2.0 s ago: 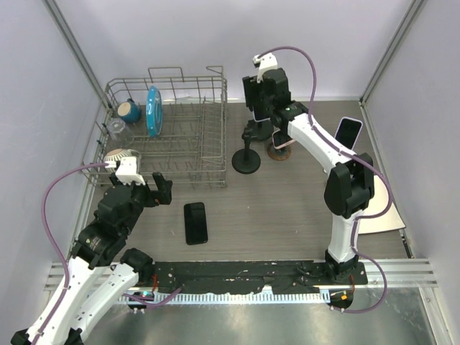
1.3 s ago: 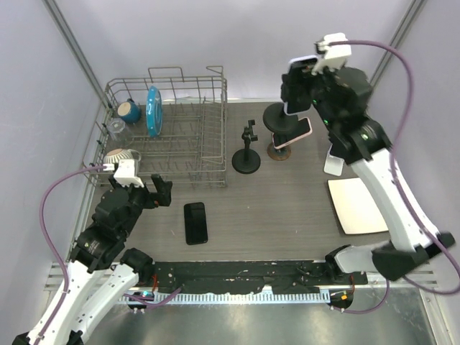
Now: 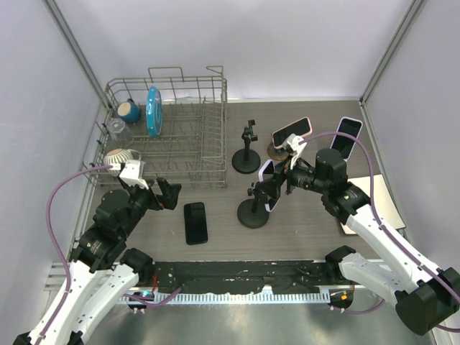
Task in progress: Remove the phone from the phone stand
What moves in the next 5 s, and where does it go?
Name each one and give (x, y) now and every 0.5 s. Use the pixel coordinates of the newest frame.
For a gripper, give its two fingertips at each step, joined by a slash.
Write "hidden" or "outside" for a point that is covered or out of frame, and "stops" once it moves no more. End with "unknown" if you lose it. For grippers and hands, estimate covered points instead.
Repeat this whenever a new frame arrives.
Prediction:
lavender-cased phone: (269, 185) (269, 190) (272, 196) (274, 199) (273, 198) (267, 194) (259, 190) (259, 190) (259, 190) (261, 184) (261, 180)
robot's left gripper: (154, 180)/(180, 184) (158, 180)/(183, 185) (162, 181)/(186, 186) (163, 181)/(187, 186) (166, 182)/(190, 188) (168, 182)/(191, 189) (171, 182)/(193, 191) stops
robot's right gripper: (257, 184)/(269, 170) (257, 190)/(268, 175) (260, 196)/(271, 181) (262, 200)/(273, 185) (264, 198)/(276, 184) (255, 192)/(266, 177) (250, 191)/(259, 173) (255, 184)/(268, 166) (251, 176)/(273, 161) (239, 183)/(266, 171) (243, 182)/(265, 173)

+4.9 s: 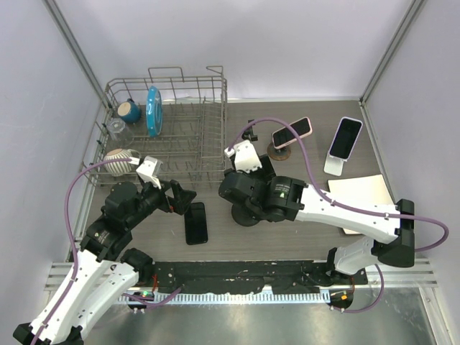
lavender-cased phone: (262, 180) (256, 185) (258, 190) (255, 190) (253, 189) (252, 189) (250, 189) (248, 188) (252, 191) (257, 194) (259, 193)
black phone stand with tilted clamp: (249, 203) (247, 205) (246, 207) (243, 209) (239, 209) (237, 210) (236, 210) (236, 210) (237, 211) (240, 212) (241, 213)
robot's left gripper: (173, 183)/(195, 192) (173, 183)/(195, 192) (188, 187)/(207, 199) (218, 190)/(237, 204) (229, 189)/(245, 201) (238, 196)/(245, 202) (237, 196)/(243, 201) (236, 195)/(242, 200) (236, 195)/(243, 199) stops
robot's right gripper: (243, 181)/(265, 172) (251, 181)/(259, 178) (252, 182)/(255, 180) (245, 185)/(248, 183) (246, 186)/(249, 184) (244, 187)/(247, 185) (240, 189)/(250, 184) (242, 187)/(245, 185) (245, 191)/(248, 189) (252, 194)/(255, 192) (254, 191)/(257, 190)

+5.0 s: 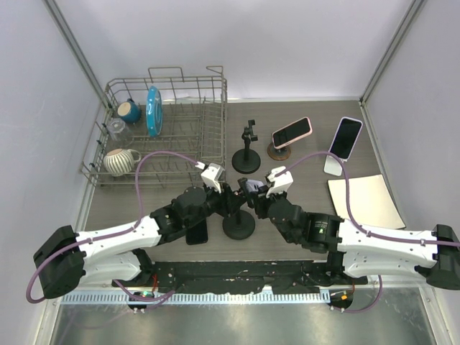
lavender-cased phone: (259, 193) (259, 192) (285, 186) (277, 185) (270, 186) hidden hidden hidden hidden hidden hidden
black phone stand with tilted clamp: (241, 213) (239, 213) (266, 195) (260, 197) (252, 203) (250, 205) (249, 208) (248, 210) (247, 211) (247, 213) (254, 212)
robot's left gripper: (236, 193)/(243, 196) (236, 193)/(243, 195) (228, 203)/(228, 203) (230, 190)/(251, 204) (244, 184)/(261, 198) (252, 190)/(258, 196) (247, 192)/(254, 196) (245, 194)/(252, 198) (245, 195)/(252, 199) (243, 197)/(250, 200) (239, 205)/(239, 205)
robot's right gripper: (254, 191)/(257, 190) (255, 190)/(258, 189) (282, 181)/(285, 180) (272, 183)/(276, 182) (265, 188)/(269, 187) (263, 190)/(266, 188) (260, 192)/(263, 191) (260, 192)/(264, 191) (261, 192)/(264, 191) (260, 191)/(264, 191) (284, 184)/(288, 184)

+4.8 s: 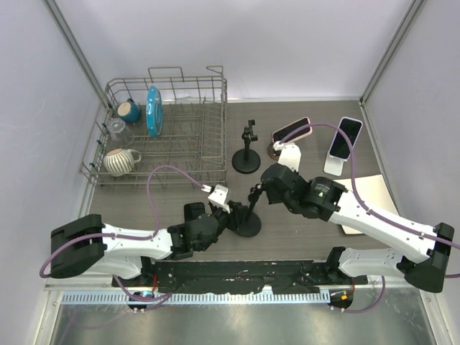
black phone stand with tilted clamp: (250, 213) (263, 208) (263, 208) (257, 211) (256, 211) (255, 211) (255, 211) (255, 212) stops
robot's left gripper: (242, 202)/(246, 204) (238, 204)/(243, 207) (251, 196)/(269, 214) (255, 193)/(266, 204) (260, 197)/(266, 203) (259, 198)/(265, 203) (259, 197)/(265, 202) (257, 196)/(263, 201) (255, 198)/(262, 202) stops
robot's right gripper: (273, 187)/(277, 186) (283, 190)/(287, 189) (277, 192)/(280, 191) (271, 195)/(275, 193) (268, 196)/(275, 193) (263, 190)/(274, 186) (263, 182)/(269, 180) (263, 182)/(266, 181) (265, 190)/(268, 189) (269, 189)/(272, 188) (272, 187)/(276, 187)

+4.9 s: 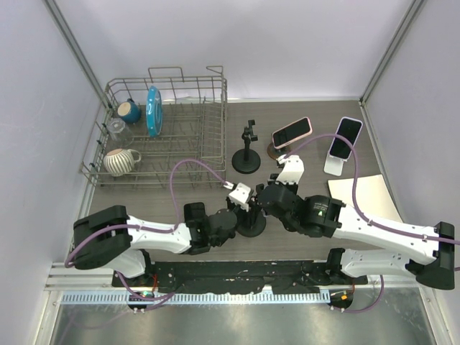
lavender-cased phone: hidden hidden (303, 184) (308, 185) (313, 186) (316, 188) (309, 190) (301, 190) (293, 189) (286, 187) (257, 201)
black phone stand with tilted clamp: (252, 212) (249, 211) (256, 207) (258, 183) (258, 171) stops
robot's left gripper: (253, 199)/(260, 203) (247, 197)/(254, 200) (255, 194)/(262, 198) (257, 167)/(264, 170) (257, 152)/(264, 155) (254, 162)/(277, 176) (273, 187)/(295, 210) (280, 192)/(299, 209) (282, 195)/(285, 197) (272, 200)/(275, 202) (251, 213)/(254, 214)
robot's right gripper: (271, 188)/(274, 188) (290, 186)/(293, 186) (298, 174)/(302, 175) (309, 178)/(312, 178) (312, 179)/(316, 179) (316, 181)/(319, 182) (309, 182)/(312, 183) (301, 184)/(305, 185) (298, 183)/(300, 184) (298, 173)/(315, 180) (304, 171)/(322, 177)

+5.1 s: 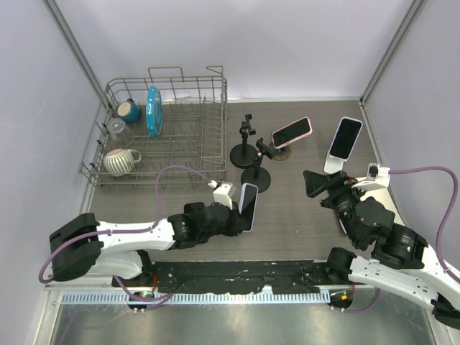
lavender-cased phone: (248, 207) (227, 215) (225, 216) stops
pink-cased phone: (292, 133) (292, 133) (292, 133) (292, 133) (292, 133) (292, 133) (292, 133) (291, 132) (294, 126) (303, 122) (302, 155)
robot's left gripper: (245, 221)/(247, 222) (229, 229)/(232, 228) (223, 228)/(235, 223) (213, 229)/(230, 222) (198, 203)/(219, 198) (160, 165)/(184, 159) (136, 173)/(163, 168) stops
robot's right gripper: (304, 171)/(322, 177) (304, 172)/(323, 177) (303, 174)/(321, 179) (300, 175)/(319, 180) (273, 181)/(295, 181) (292, 143)/(314, 149) (303, 129)/(317, 138) (300, 130)/(305, 134) (300, 128)/(301, 129) (316, 114)/(319, 116) (321, 146)/(324, 147)

